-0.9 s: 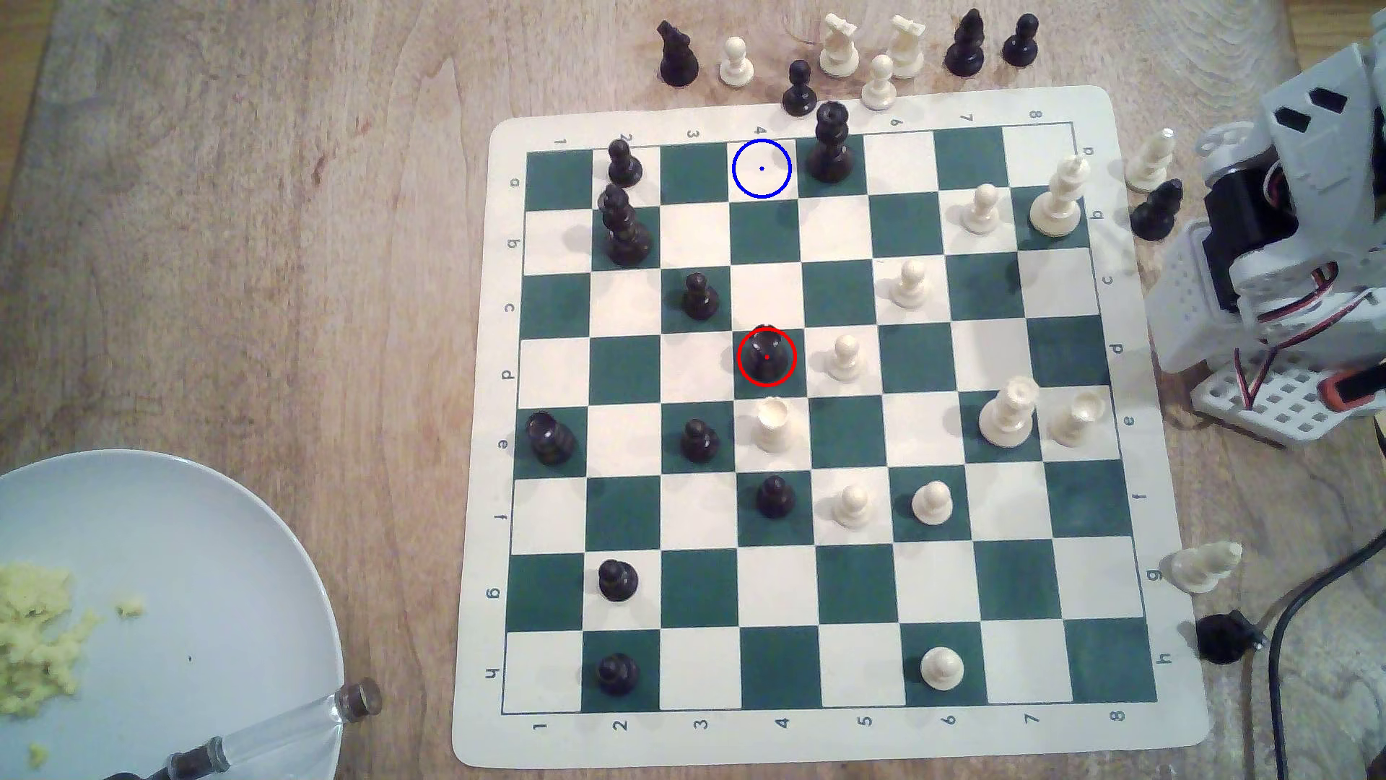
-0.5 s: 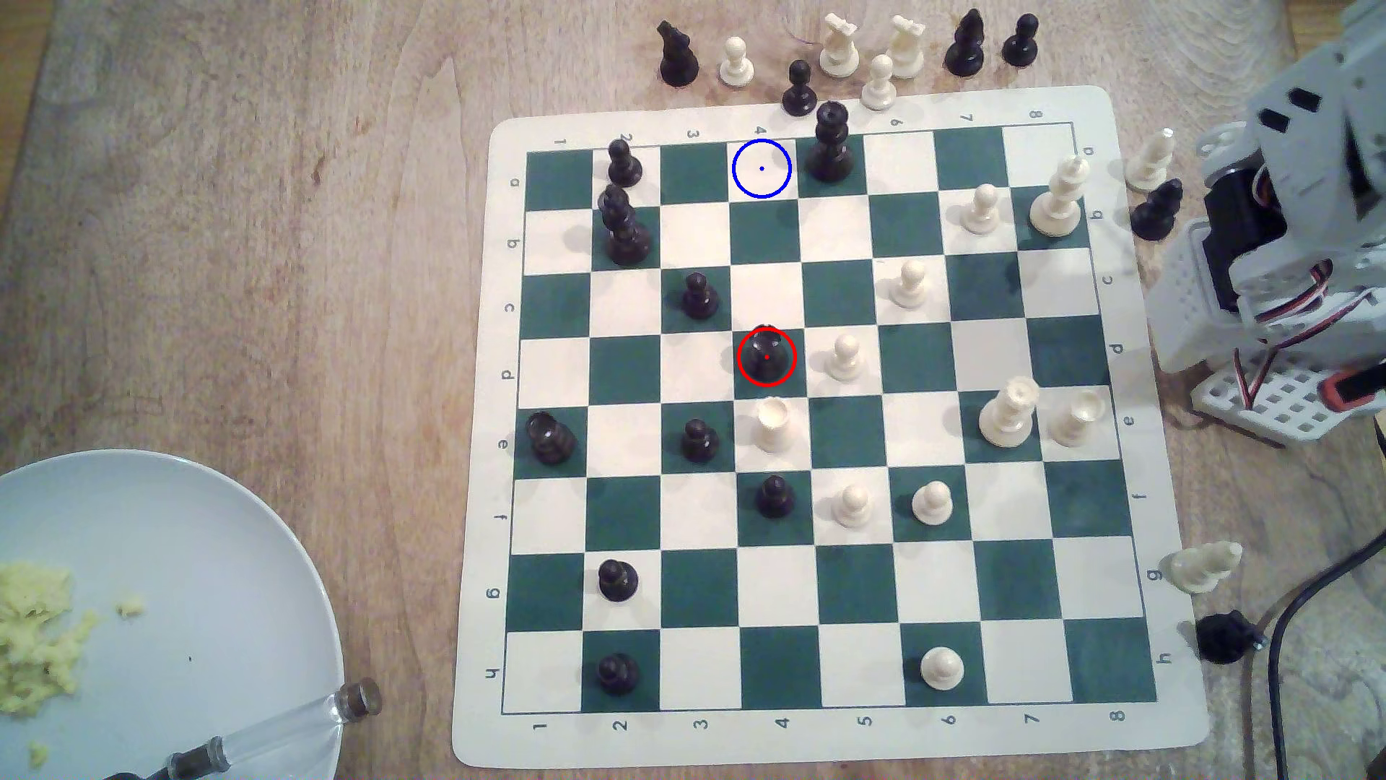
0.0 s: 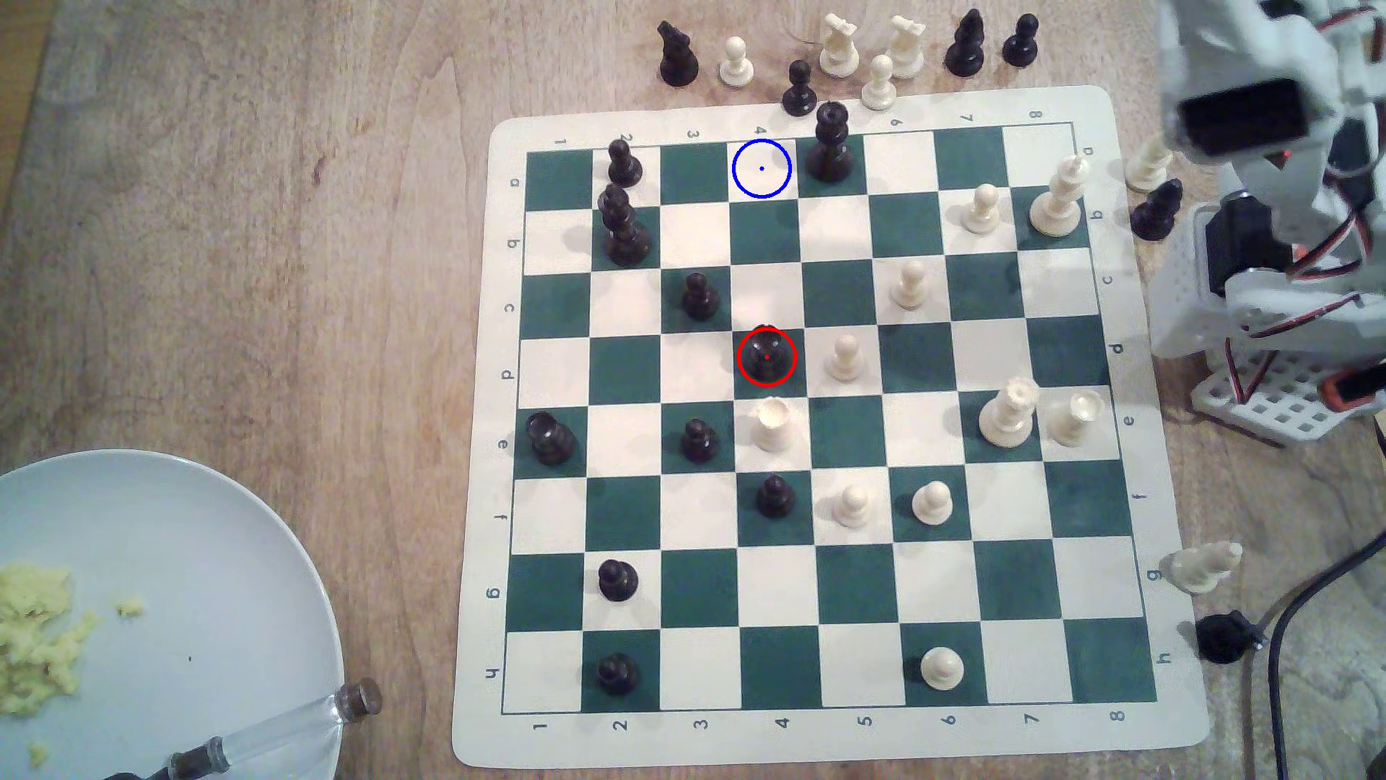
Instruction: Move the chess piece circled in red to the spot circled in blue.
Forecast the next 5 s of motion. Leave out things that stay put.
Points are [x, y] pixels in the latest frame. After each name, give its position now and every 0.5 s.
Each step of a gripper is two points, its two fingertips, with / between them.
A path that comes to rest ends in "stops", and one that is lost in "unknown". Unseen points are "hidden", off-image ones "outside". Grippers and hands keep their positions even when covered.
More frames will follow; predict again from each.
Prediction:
gripper: outside [772, 79]/[772, 78] [833, 236]/[833, 236] [837, 293]/[836, 286] [804, 353]/[801, 332] [776, 351]/[774, 323] [766, 347]/[765, 311] [764, 366]/[763, 331] [761, 361]/[760, 324] [762, 375]/[761, 341] [763, 377]/[762, 358]

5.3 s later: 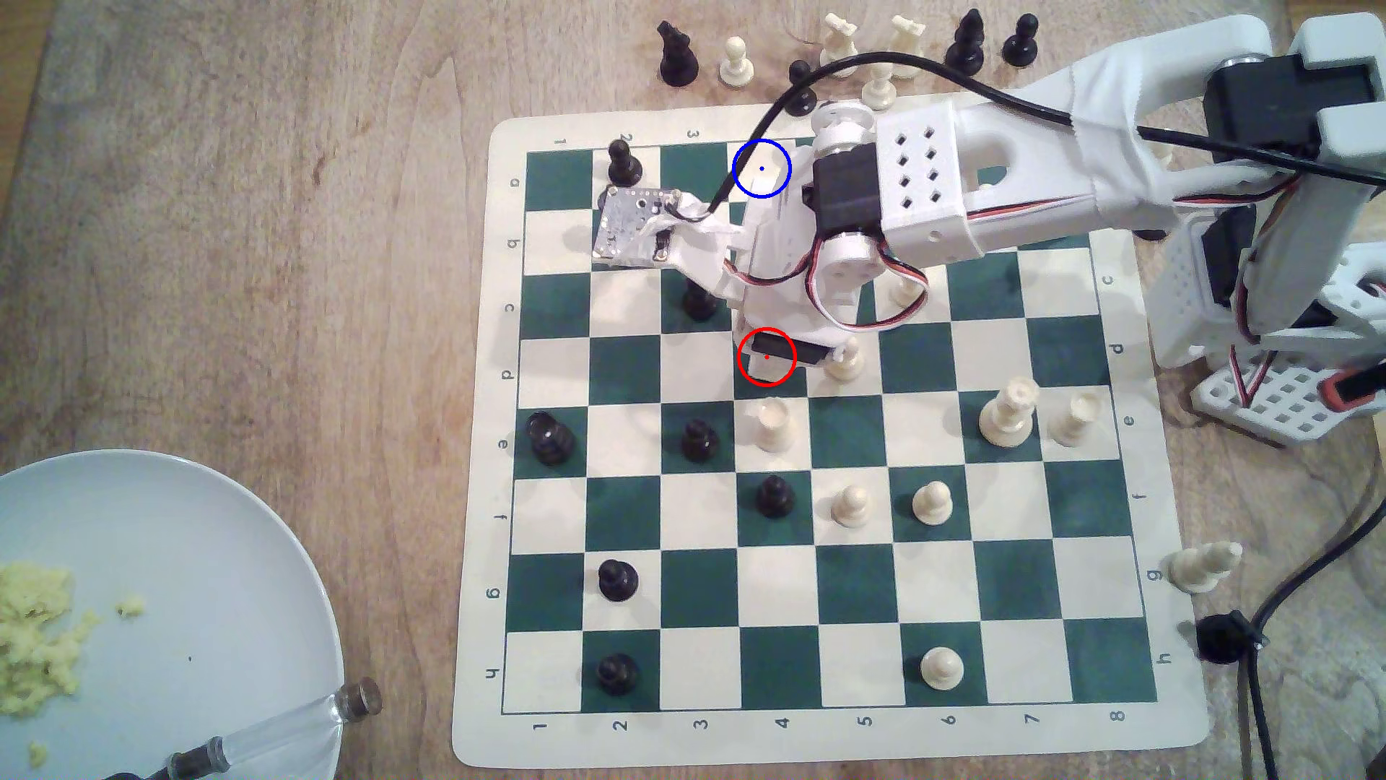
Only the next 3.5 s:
black rook: [767, 353] [761, 309] [756, 201] [757, 122] [758, 141] [760, 160] stops
gripper: [766, 380]/[765, 363] [754, 334]/[753, 314] [760, 213]/[763, 195] [744, 126]/[751, 111] [746, 163]/[752, 149] [745, 179]/[751, 165] stops

